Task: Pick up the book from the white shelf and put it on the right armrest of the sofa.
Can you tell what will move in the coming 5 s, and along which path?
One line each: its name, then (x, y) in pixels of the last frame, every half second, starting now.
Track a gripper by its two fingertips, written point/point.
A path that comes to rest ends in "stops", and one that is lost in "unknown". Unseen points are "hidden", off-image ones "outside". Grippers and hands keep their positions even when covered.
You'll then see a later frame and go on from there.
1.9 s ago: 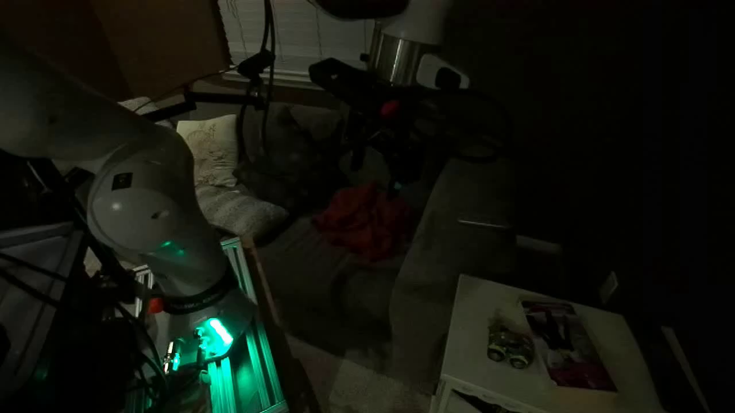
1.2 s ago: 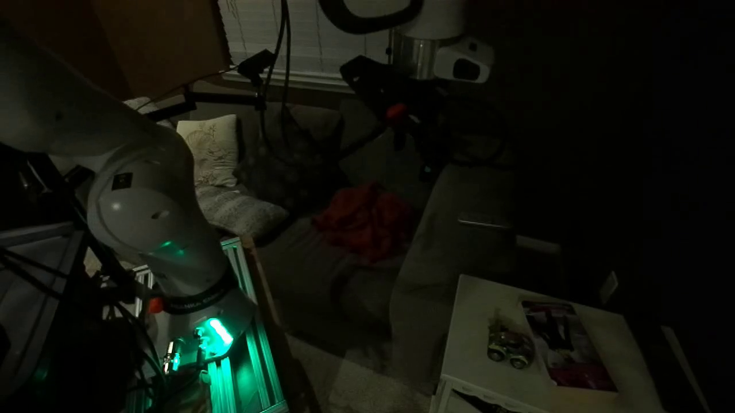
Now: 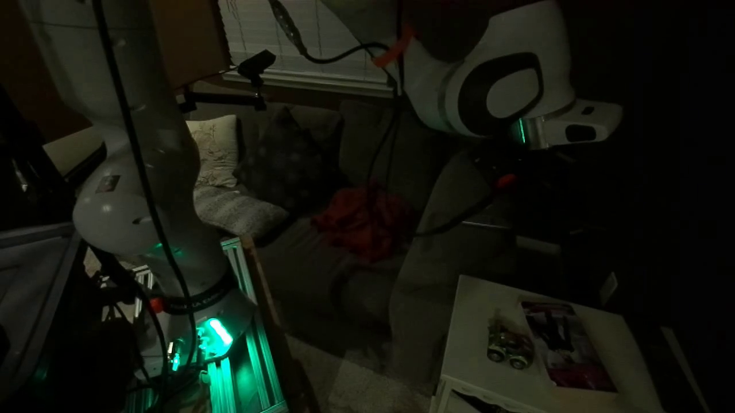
pink and black book: (566, 344) (566, 344) (566, 344) (566, 344) (566, 344) (566, 344) (566, 344) (567, 341) (568, 337) (561, 326) (553, 314)
gripper: (575, 239)/(549, 213) (548, 279)/(526, 257) (543, 294)/(519, 274) (539, 294)/(513, 274) (543, 295)/(517, 277) (575, 301)/(546, 283) (577, 318)/(551, 300) (557, 311)/(544, 301) (549, 300)/(547, 298) (535, 279)/(534, 278) (527, 269)/(525, 268)

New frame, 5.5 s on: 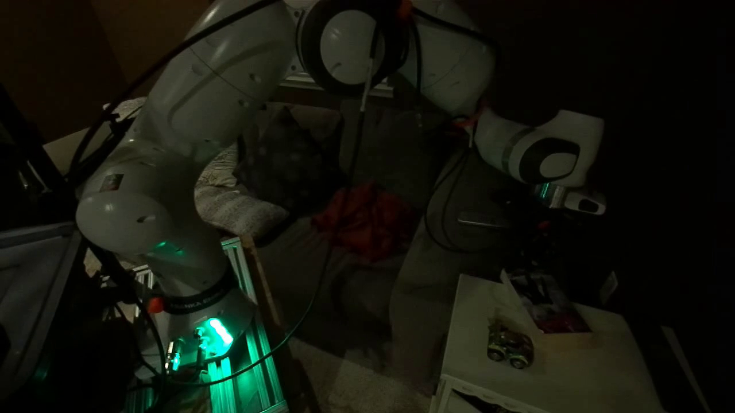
pink and black book: (544, 302) (544, 302) (544, 302) (544, 302) (544, 302) (546, 306) (548, 311) (550, 316) (551, 315) (548, 287) (527, 248)
gripper: (532, 271)/(527, 267) (534, 270)/(515, 257) (522, 255)/(498, 250) (552, 259)/(528, 262) (549, 265)/(531, 270) (528, 268)/(519, 276) (535, 267)/(533, 277) (542, 281)/(541, 289) (546, 283)/(546, 287) (540, 261)/(539, 264) (523, 219)/(520, 220)

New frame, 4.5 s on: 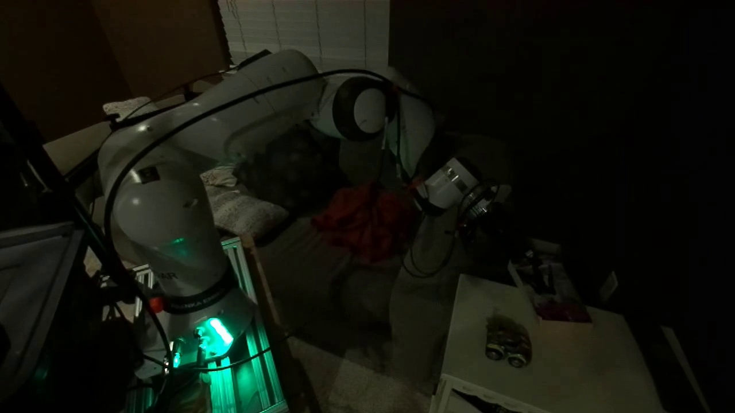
pink and black book: (549, 289) (528, 250) (516, 241) (504, 233) (494, 227) (491, 231) (489, 236) (486, 237) (483, 239) stops
gripper: (541, 264)/(540, 267) (524, 221)/(521, 223) (508, 202)/(502, 201) (489, 203)/(482, 200) (496, 198)/(488, 198) (483, 203)/(474, 205) (479, 213)/(470, 215) (474, 207)/(467, 212) (465, 219)/(457, 224) (461, 225)/(453, 230) (443, 235)/(422, 243)

